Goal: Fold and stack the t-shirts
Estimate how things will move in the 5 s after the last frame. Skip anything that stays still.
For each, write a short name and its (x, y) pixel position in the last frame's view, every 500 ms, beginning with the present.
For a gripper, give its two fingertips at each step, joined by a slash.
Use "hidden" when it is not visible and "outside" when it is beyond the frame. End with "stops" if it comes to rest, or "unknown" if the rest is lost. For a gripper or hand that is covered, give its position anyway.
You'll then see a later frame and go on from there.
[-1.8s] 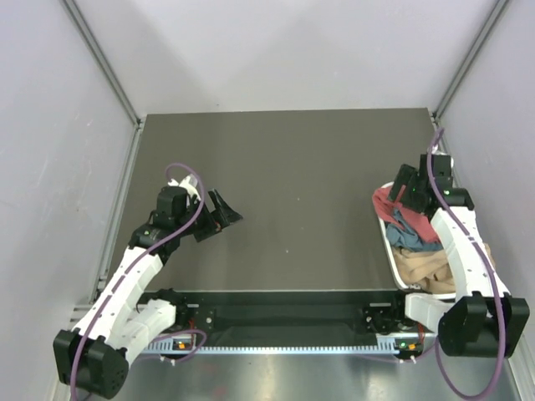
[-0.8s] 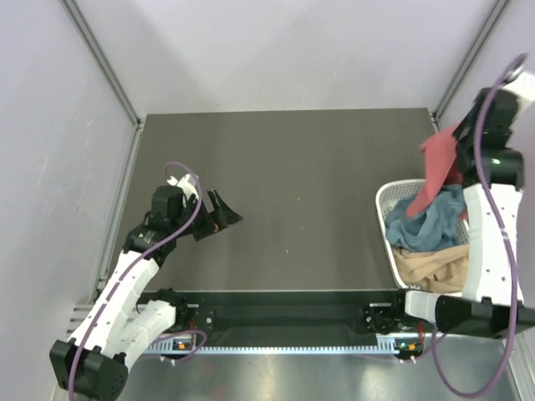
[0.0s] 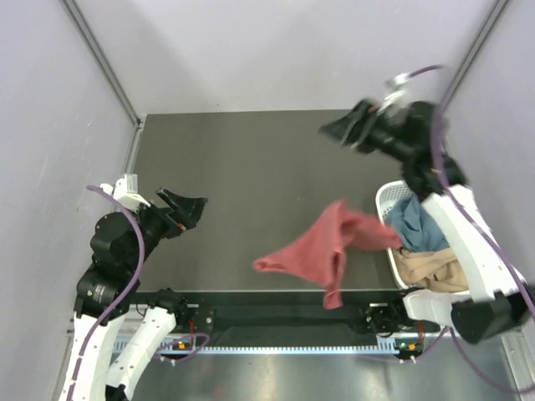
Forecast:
red t-shirt: (329, 246) (323, 247) (318, 248) (313, 249) (273, 179) (279, 174) (306, 182) (306, 182) (302, 190) (295, 201) (289, 212)
robot's left gripper: (186, 206)/(207, 197) (215, 227)/(234, 219) (216, 229)/(235, 220) (214, 228)/(233, 219) (197, 226)/(217, 217) (194, 221)/(215, 211) (215, 225)/(236, 217) (246, 239)/(270, 239) (267, 224)/(285, 225) (263, 206)/(263, 206) (203, 185)/(203, 185)
robot's right gripper: (321, 127)/(338, 132) (296, 264)/(309, 259) (286, 293)/(302, 280) (290, 226)/(291, 226) (238, 105)/(238, 105) (308, 89)/(308, 89) (340, 140)/(355, 147) (329, 195)/(342, 193) (334, 201)/(343, 200) (335, 193)/(335, 193) (363, 169)/(363, 169)

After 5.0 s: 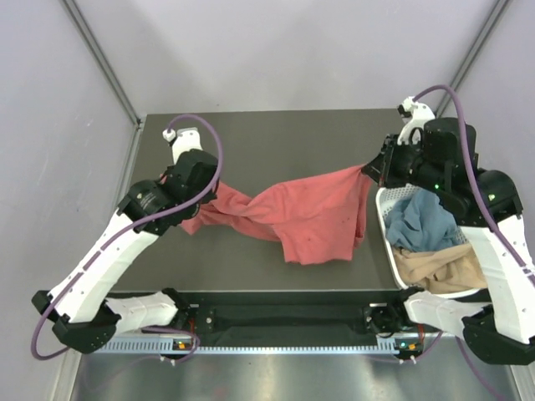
red t-shirt: (288, 213) (292, 205) (297, 198) (303, 180) (291, 203) (275, 198) (267, 190) stops
robot's left gripper: (203, 185)/(203, 185) (200, 183)/(200, 183) (193, 167)/(193, 167) (160, 184)/(160, 184) (199, 173)/(199, 173) (187, 164)/(187, 164) (195, 156)/(195, 156) (162, 179)/(186, 170) (163, 241)/(175, 229) (171, 243)/(180, 231) (169, 243)/(177, 232)
robot's right gripper: (365, 168)/(365, 168) (380, 140)/(380, 140) (397, 118)/(397, 118) (416, 144)/(416, 144) (365, 129)/(365, 129) (319, 126)/(319, 126) (327, 113)/(328, 113) (339, 139)/(357, 142) (329, 198)/(342, 197) (333, 219)/(346, 218) (337, 229)/(350, 227)

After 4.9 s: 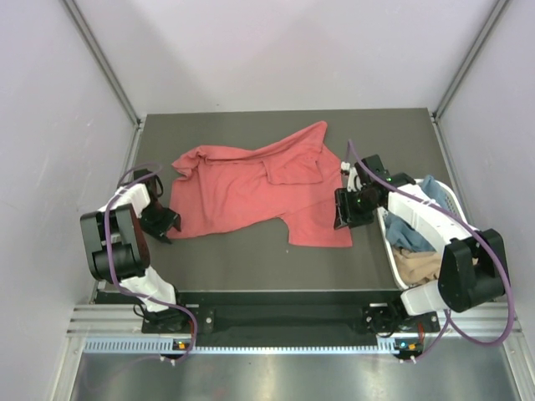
red t-shirt: (265, 189) (264, 189) (264, 189) (263, 189) (263, 189) (263, 189) (263, 188) (261, 186) (258, 170) (265, 155) (279, 160)
robot's left gripper: (170, 243)/(178, 231) (162, 241)/(172, 228) (166, 242)/(171, 236) (169, 238)/(169, 238) (169, 238)/(169, 238) (170, 238)/(170, 238) (171, 238)/(171, 238) (169, 233)/(169, 233) (155, 195)/(155, 195) (130, 125)/(130, 125) (102, 86)/(102, 86)
robot's right gripper: (337, 227)/(349, 226) (338, 231)/(351, 230) (341, 235)/(354, 234) (341, 242)/(356, 241) (347, 242)/(356, 242) (347, 243)/(354, 243) (349, 241)/(349, 241) (346, 218)/(346, 218) (350, 154)/(350, 154) (378, 95)/(378, 95) (442, 37)/(442, 37)

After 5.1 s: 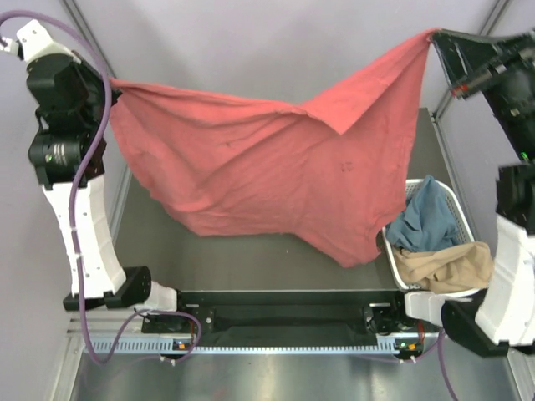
red t-shirt: (281, 160) (253, 136) (271, 150) (295, 171) (280, 203) (274, 211) (271, 205) (266, 200) (266, 203) (266, 206) (266, 208)
robot's left gripper: (103, 79)/(103, 79) (107, 56)/(107, 56) (59, 31)/(59, 31) (35, 51)/(35, 51) (128, 122)/(128, 122) (165, 160)/(165, 160) (174, 158)/(174, 158) (165, 122)/(165, 122) (172, 150)/(172, 150) (169, 159)/(169, 159) (166, 170)/(166, 170)
robot's right gripper: (435, 27)/(435, 27) (398, 31)/(398, 31) (477, 15)/(477, 15) outside (420, 39)/(420, 39) (360, 78)/(360, 78) (347, 80)/(347, 80) (344, 79)/(344, 79) (340, 106)/(340, 106) (344, 122)/(344, 122) (348, 149)/(348, 149)

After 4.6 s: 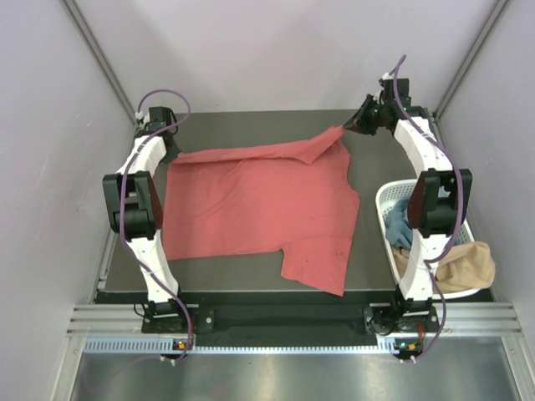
robot's left gripper: (169, 161)/(169, 161) (166, 172)/(166, 172) (170, 182)/(170, 182) (171, 184)/(171, 184) (169, 186)/(169, 186) (171, 189)/(171, 189) (170, 189)/(170, 189) (170, 189)/(170, 189) (165, 191)/(171, 189) (171, 175)/(172, 175) (183, 173)/(183, 173)
robot's right gripper: (344, 127)/(344, 127) (348, 150)/(348, 150) (351, 152)/(351, 152) (348, 153)/(348, 153) (353, 164)/(353, 164) (353, 181)/(353, 181) (351, 179)/(351, 179) (350, 190)/(350, 190) (349, 182)/(356, 187) (339, 145)/(350, 149) (338, 148)/(346, 151)

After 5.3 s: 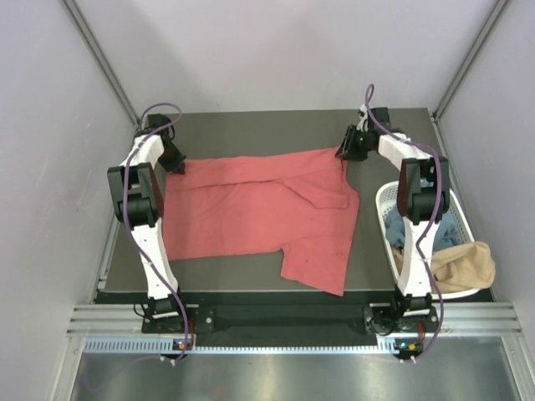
robot's left gripper: (183, 173)/(183, 173) (182, 173)/(182, 173) (180, 172)/(180, 172) (178, 179)/(183, 174) (209, 197)/(214, 194) (212, 210)/(217, 207) stops
robot's right gripper: (336, 156)/(342, 158) (339, 148)/(339, 148) (345, 148)/(345, 148) (348, 148)/(363, 152) (311, 191)/(316, 190) (304, 198)/(311, 197) (311, 182)/(319, 182) (320, 181)/(329, 179) (314, 189)/(322, 187) (318, 192)/(319, 191) (320, 164)/(320, 164)

